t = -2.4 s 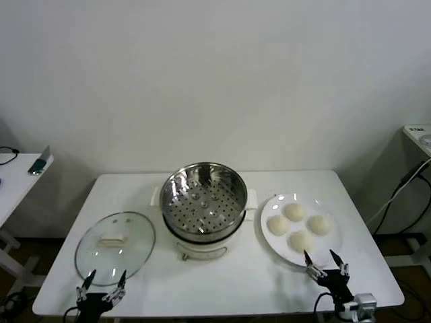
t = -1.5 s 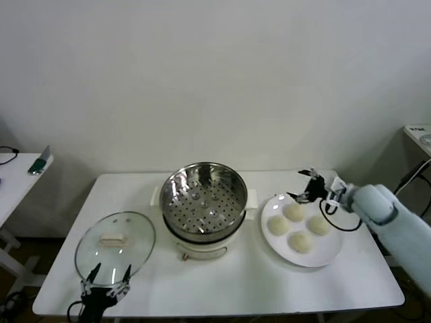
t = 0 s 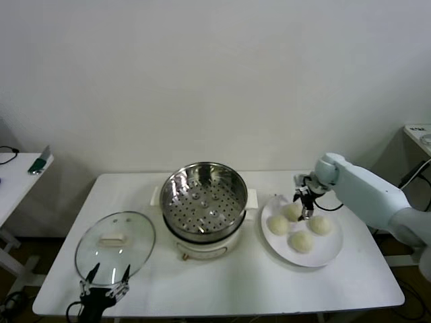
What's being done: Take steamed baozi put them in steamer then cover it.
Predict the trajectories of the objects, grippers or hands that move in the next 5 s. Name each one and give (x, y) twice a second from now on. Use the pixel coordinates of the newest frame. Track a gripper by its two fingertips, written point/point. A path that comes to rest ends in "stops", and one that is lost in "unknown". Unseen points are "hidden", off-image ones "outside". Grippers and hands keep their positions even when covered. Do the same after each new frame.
white baozi: (293, 212) (292, 207) (255, 159) (232, 171) (209, 183) (205, 185) stops
robot's right gripper: (296, 204)/(301, 222) (290, 189)/(296, 205) (233, 156)/(250, 169) (203, 182)/(223, 185) (198, 184)/(216, 186) (197, 185)/(220, 187) (217, 158)/(240, 170) (279, 177)/(292, 199) (285, 205)/(291, 228) (283, 213)/(287, 235) (280, 215)/(283, 232)

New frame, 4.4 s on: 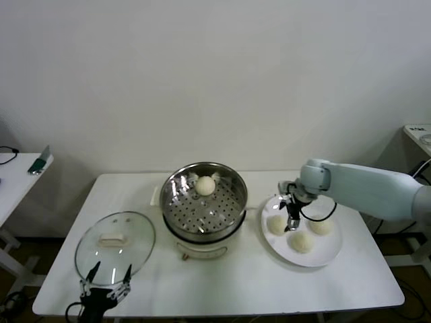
white baozi: (278, 225) (277, 224) (279, 213) (245, 207) (211, 201) (184, 196) (183, 198) stops
white baozi: (301, 242) (301, 242) (301, 242) (301, 242) (301, 242) (301, 242) (301, 242) (301, 242) (301, 242) (301, 242) (299, 233)
robot's left gripper: (102, 260)/(132, 262) (102, 260)/(133, 263) (104, 259)/(135, 262) (108, 256)/(139, 260) (105, 252)/(136, 256) (106, 253)/(137, 256) (106, 253)/(137, 257) (108, 249)/(139, 253) (107, 251)/(139, 255) stops
robot's right gripper: (284, 212)/(288, 234) (280, 215)/(283, 233) (282, 199)/(286, 216) (254, 159)/(258, 178) (200, 170)/(204, 188) (185, 192)/(189, 210) (187, 183)/(193, 205) (256, 180)/(265, 203) (304, 212)/(312, 237) (307, 227)/(312, 251) (301, 230)/(305, 248)

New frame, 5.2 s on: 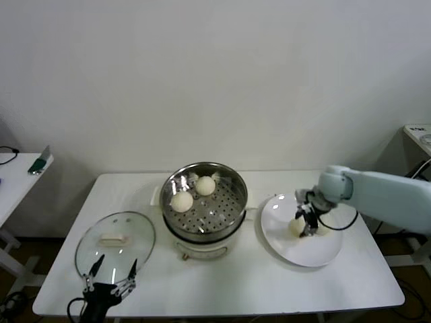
white baozi: (298, 227) (252, 208) (209, 201) (207, 218) (203, 221) stops
white baozi: (320, 225) (320, 225) (320, 225) (320, 225) (320, 225) (320, 225) (320, 225) (320, 225) (312, 219) (279, 189) (240, 167)
robot's right gripper: (299, 216)/(304, 234) (245, 165)/(261, 180) (202, 201)/(224, 206) (199, 218)/(219, 220) (194, 212)/(221, 215) (267, 166)/(289, 182) (319, 199)/(331, 222) (324, 214)/(332, 236) (321, 217)/(326, 234) (306, 187)/(311, 204) (241, 160)/(245, 180)

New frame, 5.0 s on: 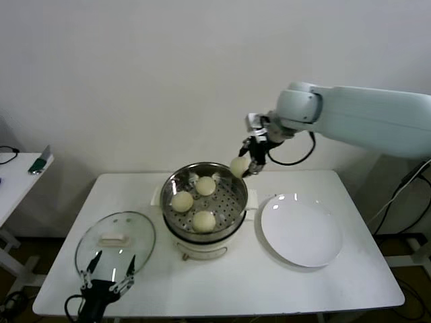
white baozi: (240, 167) (222, 191) (223, 203) stops
robot's left gripper: (104, 249)/(136, 253) (102, 250)/(135, 253) (102, 249)/(135, 253) (94, 246)/(128, 248) (96, 241)/(129, 245) (88, 235)/(121, 241) (68, 234)/(99, 242) (83, 235)/(99, 247) (97, 228)/(107, 241) (105, 225)/(112, 235) (109, 227)/(110, 230)
robot's right gripper: (241, 160)/(245, 180) (226, 184)/(230, 202) (225, 193)/(230, 213) (221, 175)/(222, 199) (251, 130)/(236, 149) (303, 153)/(281, 164) (318, 215)/(295, 220) (318, 231)/(294, 236) (321, 238)/(296, 242) stops

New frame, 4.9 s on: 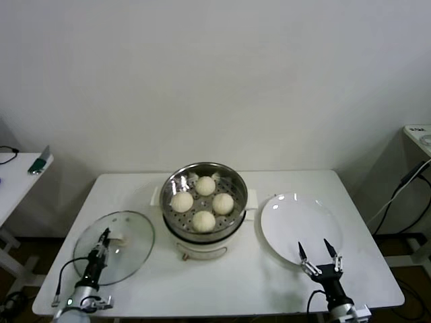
glass lid with white handle: (114, 248) (102, 236) (96, 201) (153, 195) (190, 192) (195, 194) (200, 196) stops
robot's left gripper: (109, 226)/(111, 231) (98, 219)/(99, 220) (83, 181)/(84, 182) (143, 166)/(144, 167) (192, 166)/(193, 168) (206, 172)/(207, 174) (202, 173)/(202, 174) (198, 175)/(198, 177) (195, 174)/(198, 183) (180, 169)/(195, 189) (119, 189)/(150, 198)

